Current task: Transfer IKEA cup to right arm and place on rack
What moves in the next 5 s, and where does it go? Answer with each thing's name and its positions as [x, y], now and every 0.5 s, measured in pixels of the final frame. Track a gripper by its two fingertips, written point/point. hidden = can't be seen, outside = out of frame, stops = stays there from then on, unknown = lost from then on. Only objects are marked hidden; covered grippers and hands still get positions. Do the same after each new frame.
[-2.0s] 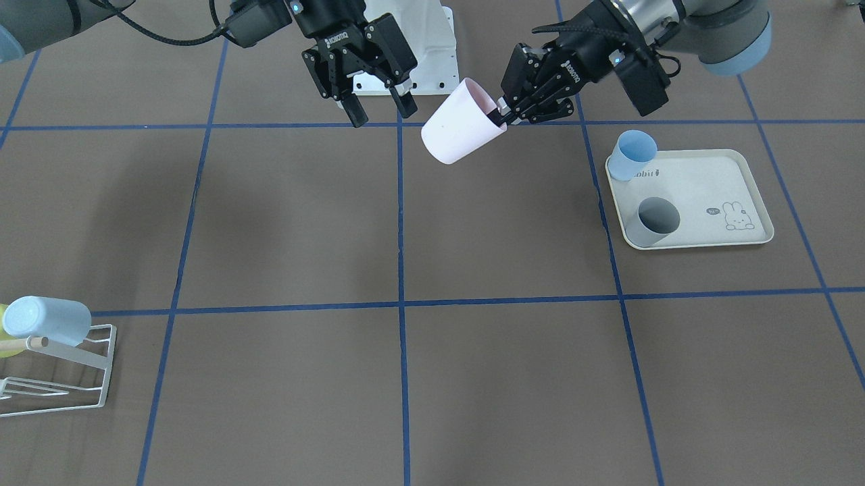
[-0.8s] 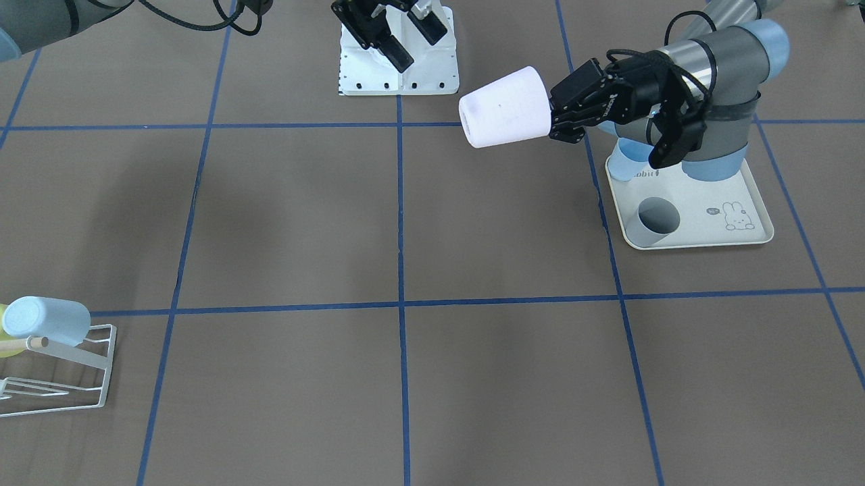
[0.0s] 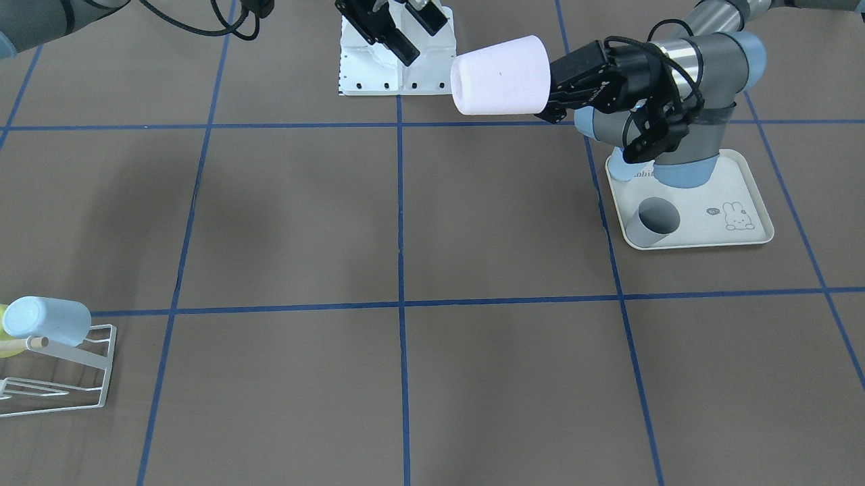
pale pink cup: [501, 77] [491, 69] [481, 60] [468, 49] [456, 38] [450, 32] [451, 31] [452, 31] [453, 31] [387, 93] [311, 166]
robot's left gripper: [503, 97]/[504, 96] [494, 84]/[494, 83] [482, 80]/[482, 79] [469, 70]/[469, 69] [457, 58]/[458, 56] [452, 54]/[453, 53] [452, 51]/[452, 50] [450, 55]/[452, 50] [449, 70]/[465, 40] [455, 79]/[471, 49] [458, 86]/[474, 56]
robot's right gripper: [441, 29]/[415, 60] [440, 27]/[417, 58] [440, 29]/[417, 59] [439, 28]/[417, 59] [439, 28]/[417, 59] [440, 26]/[418, 56] [442, 31]/[424, 55] [444, 31]/[430, 51] [442, 33]/[428, 53] [406, 65]/[394, 83] [320, 155]/[293, 166]

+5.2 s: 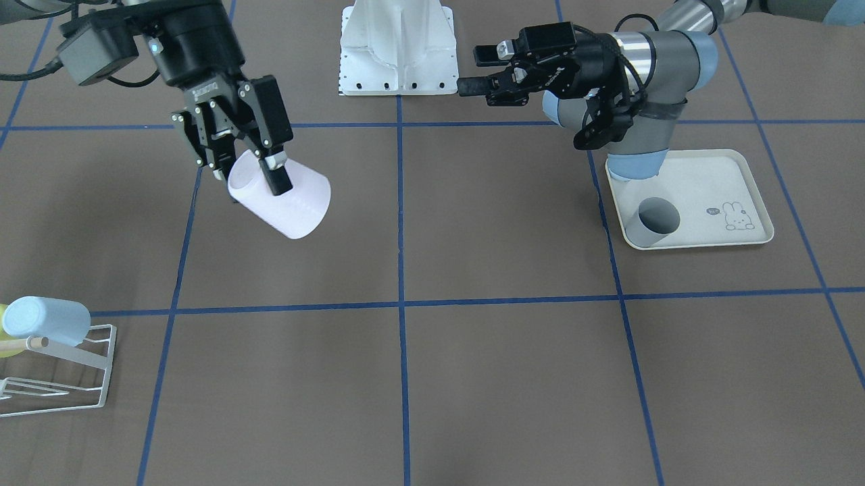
pale pink cup: [281, 194] [162, 268] [63, 329] [17, 357] [6, 361] [2, 365] [1, 374] stops
robot's right gripper: [282, 192]/[246, 199] [173, 279]/[125, 278] [53, 347]/outside [4, 377]/outside outside outside outside outside outside outside outside

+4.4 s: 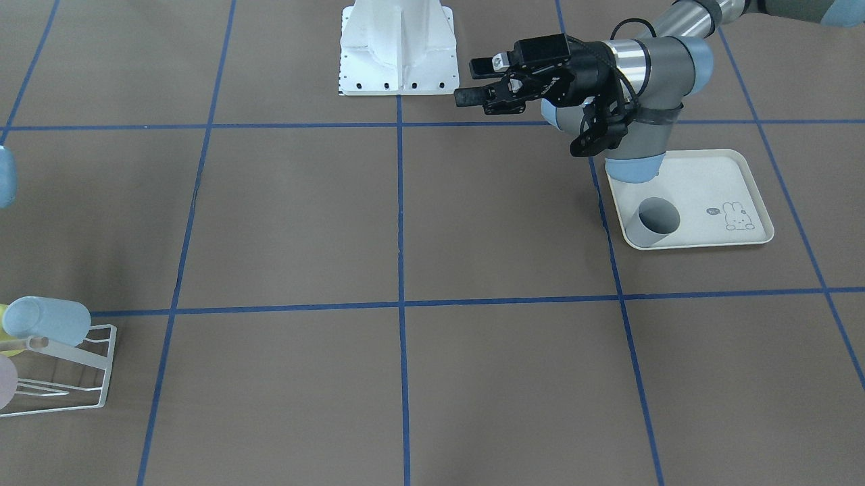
pale pink cup: [0, 382] [2, 381] [5, 380] [7, 378] [10, 377] [20, 390] [26, 395] stops
robot's left gripper: [455, 97]/[470, 69] [456, 97]/[470, 70] [456, 98]/[471, 70] [456, 98]/[471, 70] [455, 97]/[470, 70] [455, 97]/[470, 69] [455, 99]/[469, 71] [465, 147]/[470, 117] [573, 223]/[560, 195] [711, 263]/[688, 242] [779, 295]/[745, 284]
robot's right gripper: outside outside outside [1, 397]/outside [6, 397]/outside [12, 390]/outside [49, 367]/outside [208, 286]/[150, 282] [298, 258]/[242, 257] [310, 256]/[255, 254] [316, 254]/[261, 253]

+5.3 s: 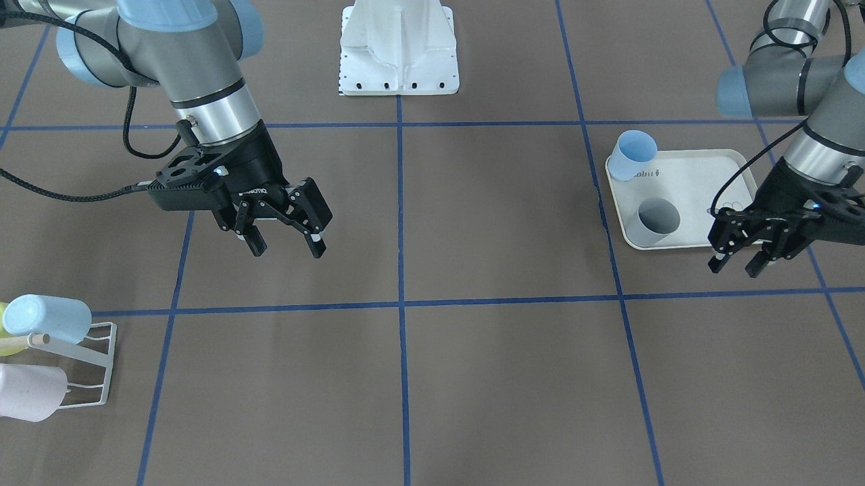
grey cup: [653, 223] [653, 223] [653, 223] [653, 223] [653, 223] [651, 221] [631, 214] [602, 205] [571, 195] [529, 178] [488, 161]
robot's left gripper: [750, 276]/[715, 271] [696, 248]/[663, 246] [700, 230]/[666, 229] [704, 222]/[664, 222] [691, 218]/[652, 216] [672, 220]/[658, 219] [679, 209]/[677, 209] [642, 198]/[640, 198] [527, 198]/[525, 198] [481, 193]/[480, 192] [468, 171]/[468, 170]
robot's right gripper: [318, 254]/[263, 253] [319, 254]/[264, 253] [320, 254]/[266, 253] [322, 254]/[267, 253] [322, 253]/[267, 253] [322, 253]/[267, 252] [322, 253]/[267, 252] [323, 252]/[268, 252] [325, 241]/[271, 241] [333, 214]/[283, 214] [348, 163]/[309, 171]

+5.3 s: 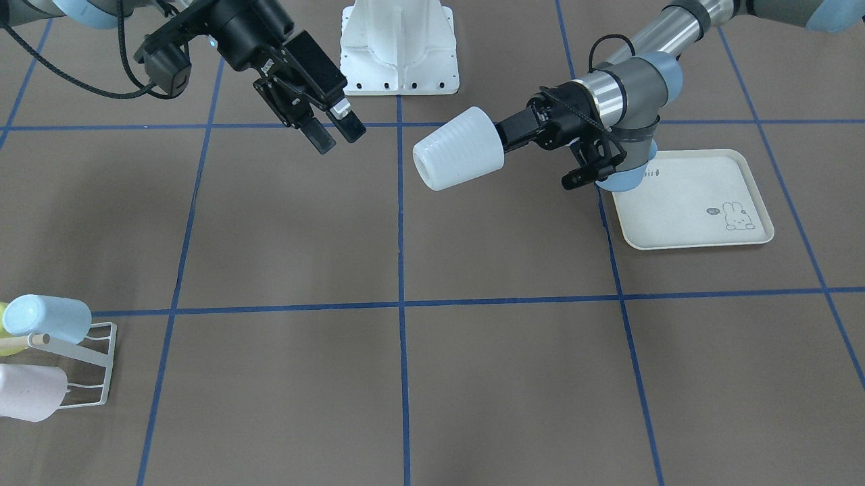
grey cup: [459, 150] [439, 135] [419, 120] [411, 109] [407, 101] [403, 99] [399, 98] [395, 101] [395, 100] [397, 99] [374, 118]
robot's left gripper: [452, 157]/[453, 156] [421, 133]/[421, 132] [408, 125]/[409, 124] [403, 115]/[403, 114] [401, 110]/[402, 109] [398, 108]/[399, 107] [392, 108]/[393, 107] [389, 111]/[390, 110] [389, 112]/[390, 111] [387, 118]/[398, 103] [393, 124]/[409, 102]
robot's right gripper: [358, 137]/[331, 149] [363, 135]/[339, 146] [367, 127]/[346, 140] [373, 121]/[353, 135] [376, 119]/[356, 132] [377, 115]/[360, 128] [380, 118]/[362, 130] [381, 118]/[363, 130] [383, 125]/[370, 132] [383, 124]/[372, 130] [358, 141]/[350, 146]

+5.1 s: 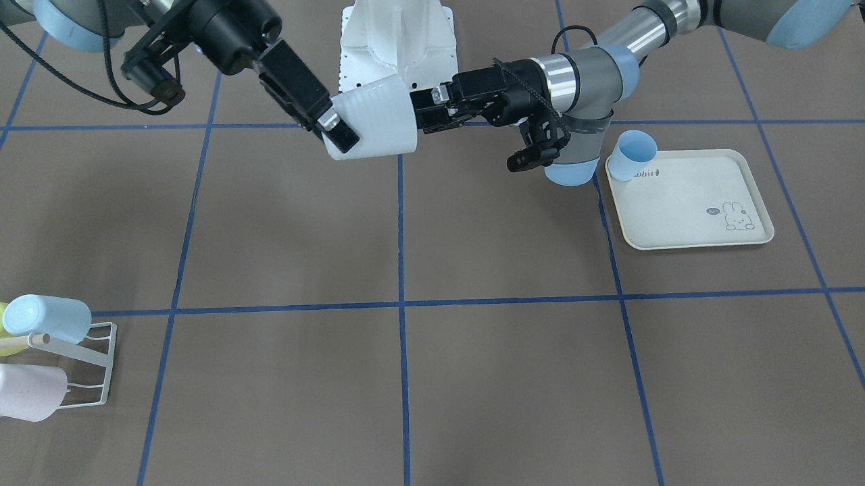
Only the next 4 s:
grey cup: [372, 120] [275, 216] [208, 282] hidden hidden hidden hidden hidden hidden
robot's left gripper: [394, 124]/[410, 103] [395, 126]/[411, 104] [398, 133]/[413, 112] [401, 144]/[415, 126] stops
robot's right gripper: [349, 150]/[342, 154] [236, 271]/[221, 267] [52, 390]/[12, 380] outside outside outside outside outside outside

